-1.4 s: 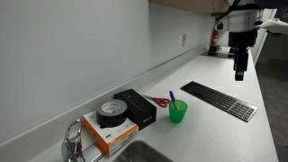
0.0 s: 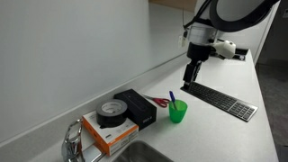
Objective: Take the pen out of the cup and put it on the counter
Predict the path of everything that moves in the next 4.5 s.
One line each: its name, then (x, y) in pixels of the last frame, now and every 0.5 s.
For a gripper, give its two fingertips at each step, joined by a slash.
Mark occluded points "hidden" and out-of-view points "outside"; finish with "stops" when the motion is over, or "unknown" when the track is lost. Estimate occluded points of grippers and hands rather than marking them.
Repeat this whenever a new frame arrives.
gray pen with blue cap: (175, 105) (175, 105) (175, 105) (175, 105) (176, 105) (177, 101) (188, 95) (207, 119) (208, 143) (205, 143)
green plastic cup: (178, 111) (178, 111) (178, 111) (178, 111) (178, 111) (182, 107) stops
black robot gripper: (186, 88)/(193, 81) (183, 92)/(190, 84) (174, 98)/(182, 89) (171, 99)/(178, 92) (171, 95)/(173, 94) (171, 90)/(173, 89) (183, 83)/(184, 81) (198, 108)/(199, 105) (194, 136)/(194, 133) (187, 136)/(188, 128)

